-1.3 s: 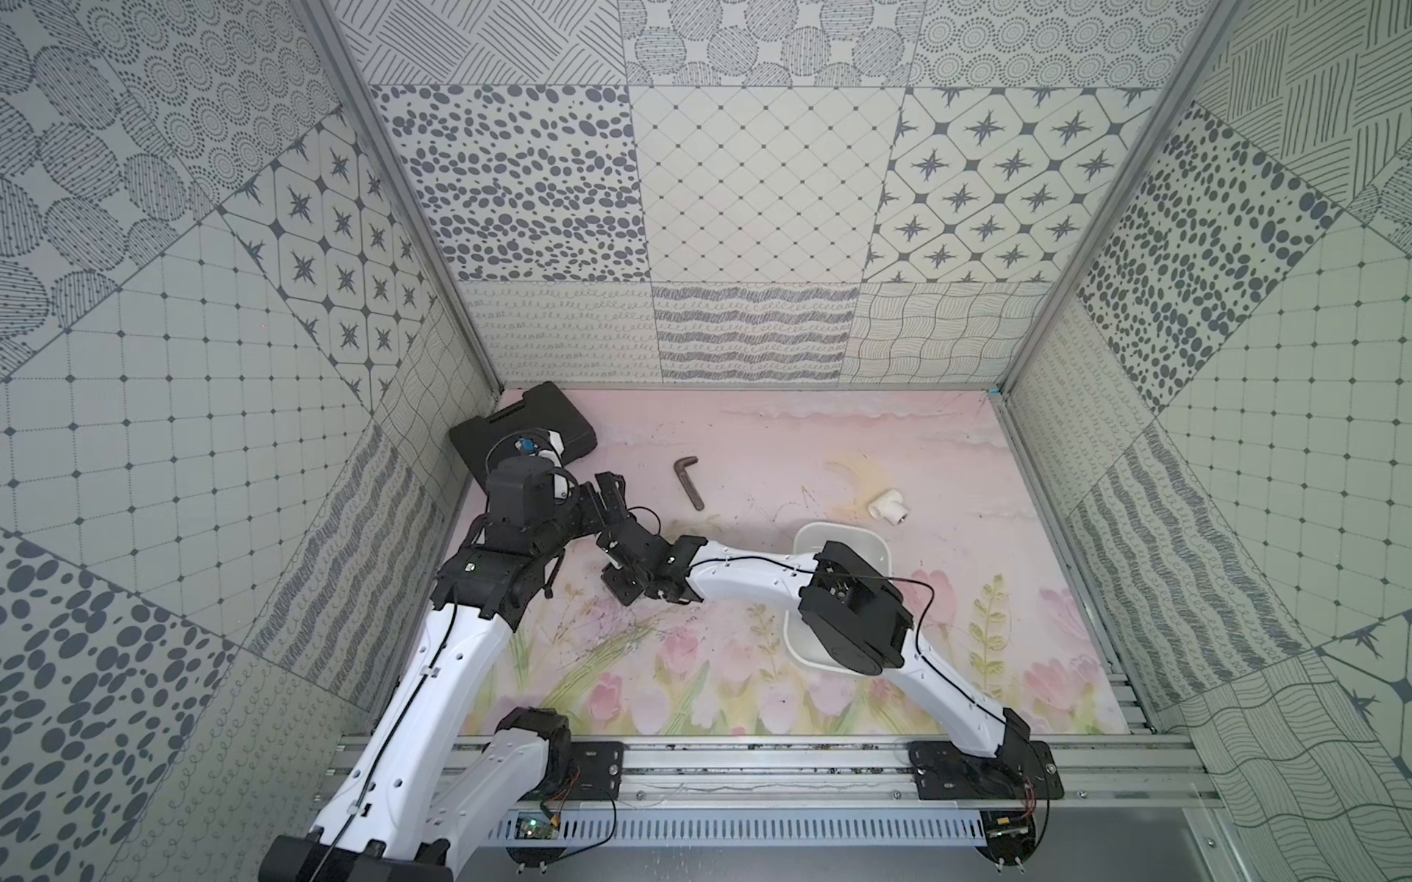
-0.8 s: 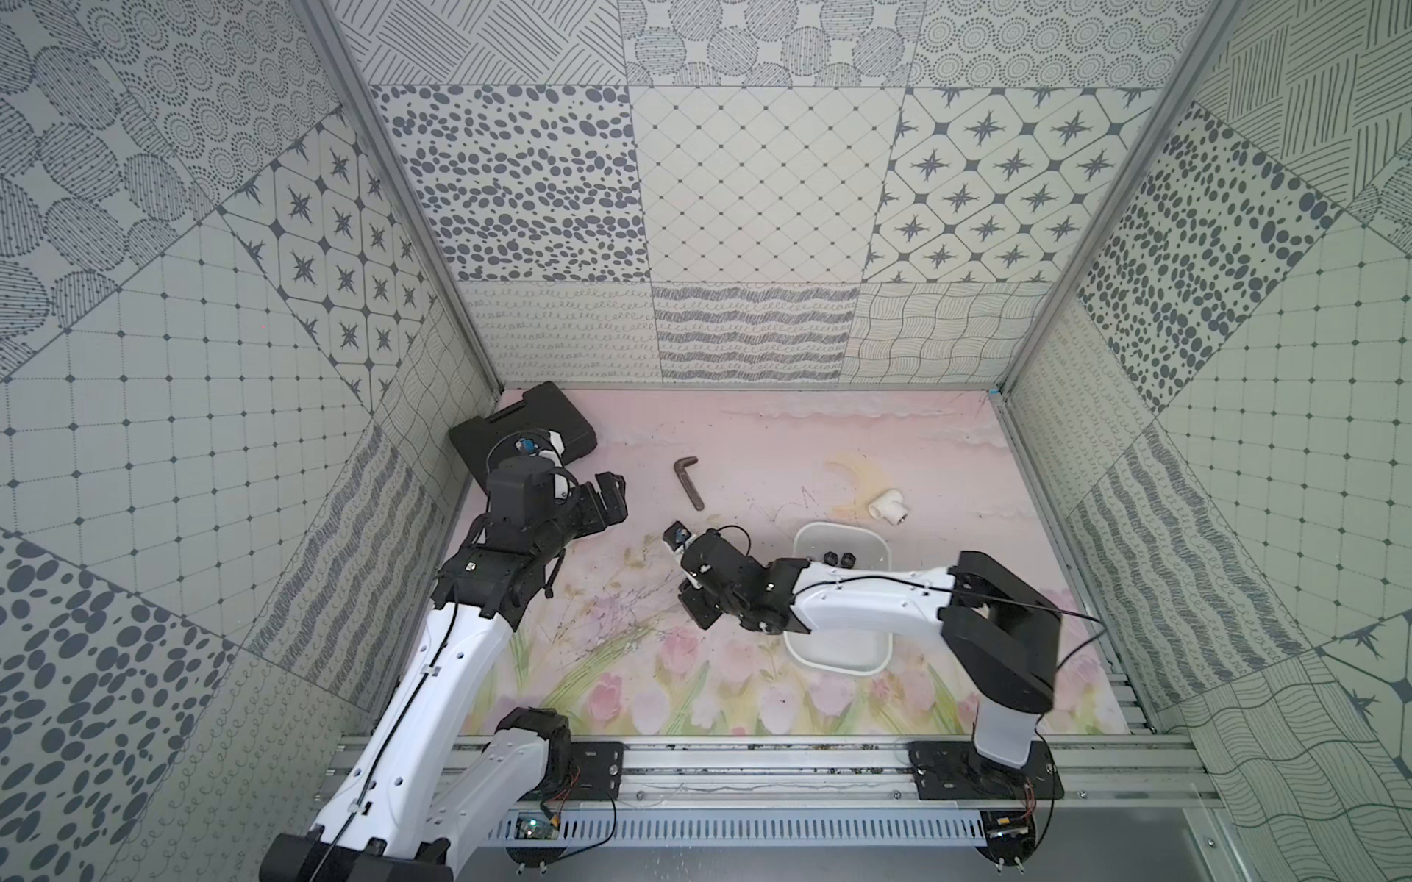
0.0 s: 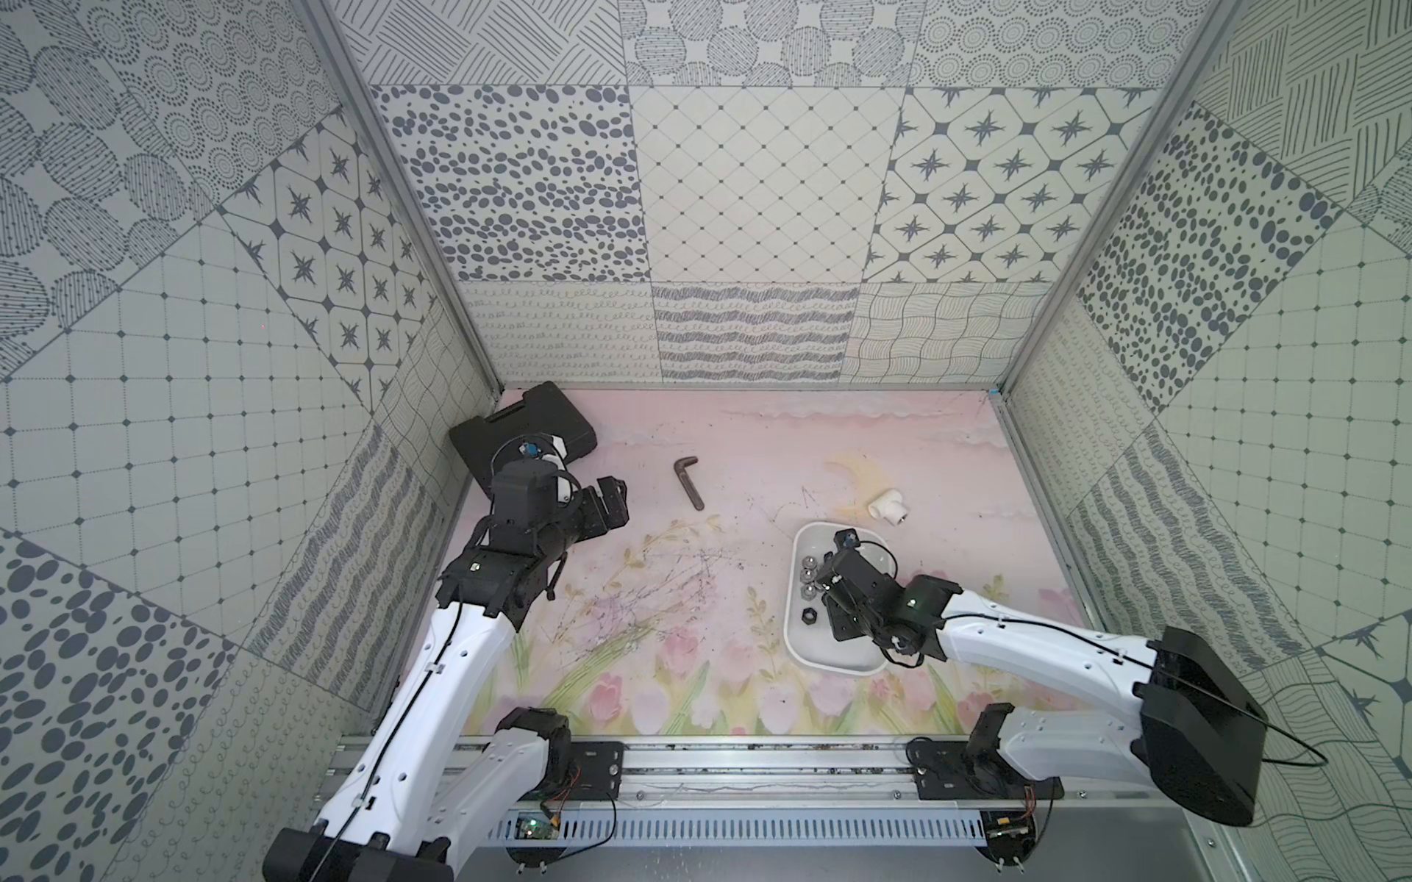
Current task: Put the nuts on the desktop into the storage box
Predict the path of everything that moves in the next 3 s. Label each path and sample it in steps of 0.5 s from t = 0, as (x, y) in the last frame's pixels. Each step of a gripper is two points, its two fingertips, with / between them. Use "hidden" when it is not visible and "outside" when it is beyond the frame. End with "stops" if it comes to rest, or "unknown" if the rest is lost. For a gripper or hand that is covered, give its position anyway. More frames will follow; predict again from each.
left gripper: (609, 478)/(624, 483) (609, 478)/(624, 483) (608, 491)/(623, 495) (607, 507)/(623, 509) (618, 531)/(629, 531) (615, 525)/(627, 525) (618, 518)/(627, 516)
right gripper: (836, 635)/(827, 604) (816, 635)/(805, 611) (840, 593)/(834, 562) (867, 547)/(867, 509) (900, 542)/(905, 509) (894, 529)/(898, 496) (894, 534)/(898, 498)

